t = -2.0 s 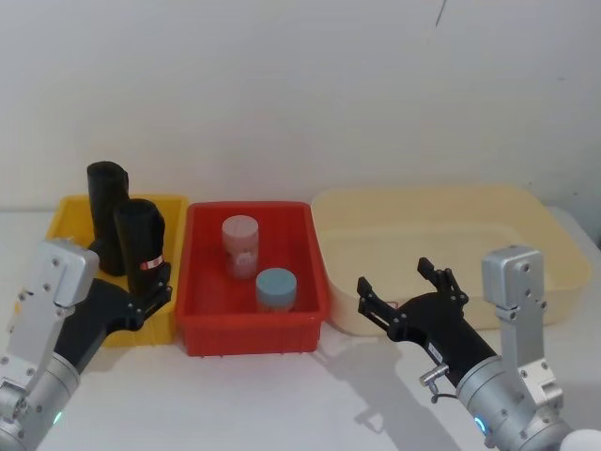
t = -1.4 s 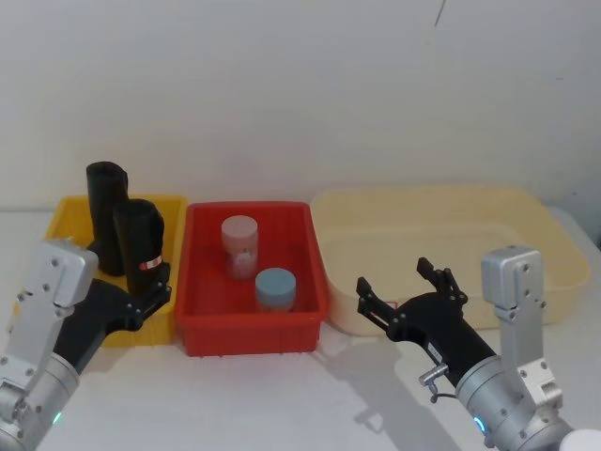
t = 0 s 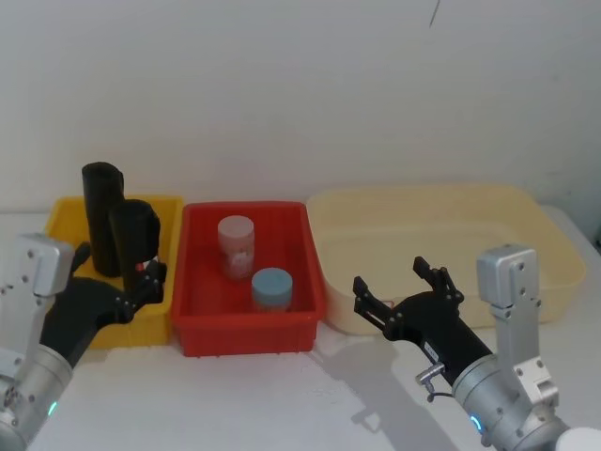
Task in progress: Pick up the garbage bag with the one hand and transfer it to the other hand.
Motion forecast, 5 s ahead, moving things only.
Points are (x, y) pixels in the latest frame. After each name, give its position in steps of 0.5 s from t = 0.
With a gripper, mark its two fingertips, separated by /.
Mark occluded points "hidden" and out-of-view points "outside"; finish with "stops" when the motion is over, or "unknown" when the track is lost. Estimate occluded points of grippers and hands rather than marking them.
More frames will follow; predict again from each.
black garbage bag roll with red label: (141, 252) (141, 252) (141, 252) (142, 250) (145, 247) (167, 214) (219, 185) (283, 175) (332, 175) (358, 178) (367, 181)
robot's left gripper: (95, 242)/(159, 262) (102, 223)/(162, 242) (112, 214)/(169, 230) (123, 206)/(165, 217) (134, 198)/(163, 205) (164, 156)/(188, 165) (226, 123)/(245, 136) (301, 115)/(318, 129) (347, 116)/(363, 130) (373, 119)/(389, 132) (383, 120)/(398, 134)
robot's right gripper: (357, 277)/(415, 256) (357, 277)/(415, 256) (357, 277)/(415, 256) (357, 277)/(415, 256) (357, 277)/(415, 256) (357, 277)/(415, 256) (357, 277)/(415, 256) (357, 277)/(415, 256) (357, 277)/(415, 256) (357, 277)/(415, 256) (359, 259)/(419, 239)

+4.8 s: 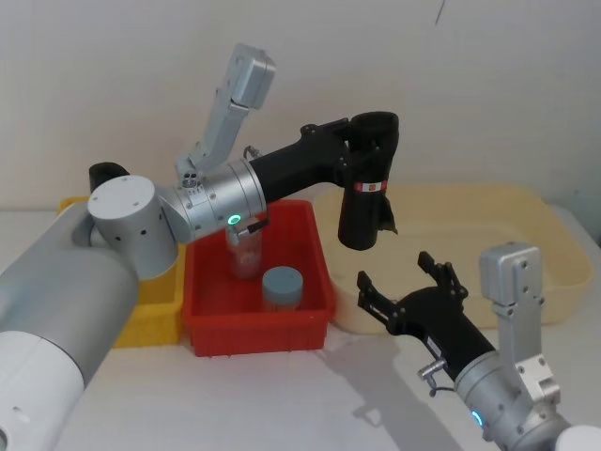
black garbage bag roll with red label: (367, 180) (368, 181) (368, 181) (369, 181) (369, 181) (368, 181) (369, 178) (374, 173) (398, 178) (443, 200) (488, 223)
robot's left gripper: (380, 120)/(396, 133) (385, 121)/(400, 134) (386, 121)/(401, 134) (386, 121)/(402, 134) (386, 121)/(402, 134) (386, 121)/(402, 134) (386, 121)/(402, 134) (381, 115)/(409, 140) (375, 112)/(413, 145) stops
robot's right gripper: (357, 270)/(416, 250) (358, 245)/(418, 225) (348, 229)/(408, 211) (333, 218)/(393, 201) (319, 213)/(378, 195) (325, 205)/(366, 193) (337, 198)/(367, 190) (341, 191)/(371, 183) (366, 182)/(396, 176) (427, 173)/(456, 169) (475, 164)/(518, 163)

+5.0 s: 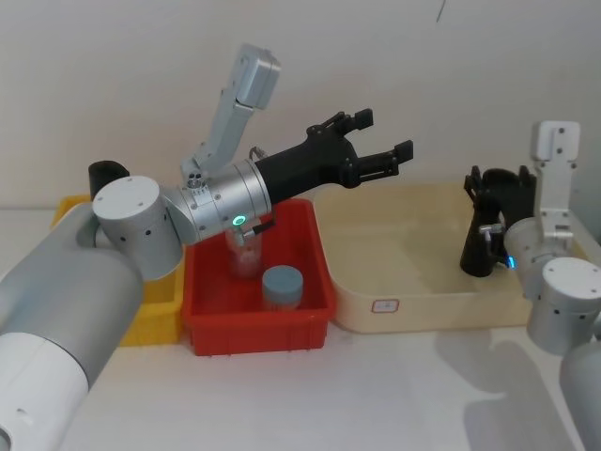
toothpick jar with blue lid: (278, 295) (278, 295) (278, 295) (278, 295) (278, 295) (278, 295) (278, 295) (278, 295) (278, 295) (278, 295) (280, 282)
robot's left gripper: (375, 112)/(413, 145) (353, 106)/(394, 140) (298, 101)/(347, 137) (227, 105)/(287, 140) (137, 117)/(211, 149) (87, 123)/(169, 153) (71, 125)/(156, 155) (66, 125)/(152, 155) stops
robot's right gripper: (475, 164)/(518, 163) (480, 146)/(539, 144) (436, 141)/(496, 133) (366, 176)/(425, 160) (320, 220)/(377, 194) (290, 260)/(341, 225) (269, 287)/(314, 245) (256, 296)/(300, 252) (252, 292)/(296, 252) (249, 291)/(293, 254) (256, 286)/(292, 259)

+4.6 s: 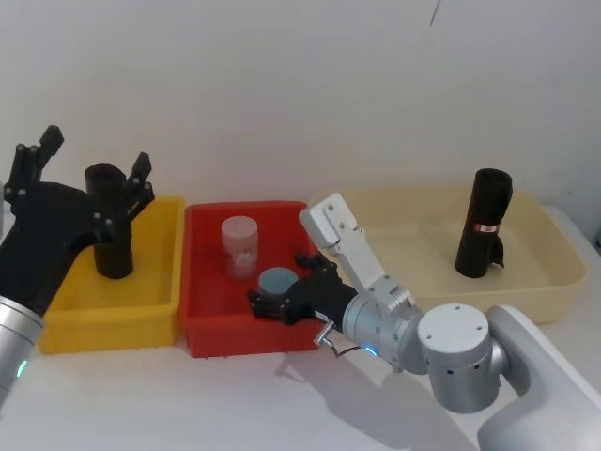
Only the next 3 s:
toothpick jar with blue lid: (278, 295) (280, 279) (283, 263) (291, 237) (323, 173) (368, 176) (392, 198)
robot's right gripper: (249, 291)/(293, 255) (259, 285)/(292, 260) (264, 270)/(296, 251) (265, 211)/(299, 196) (305, 144)/(341, 135) (349, 152)/(385, 142) (373, 183)/(410, 170)

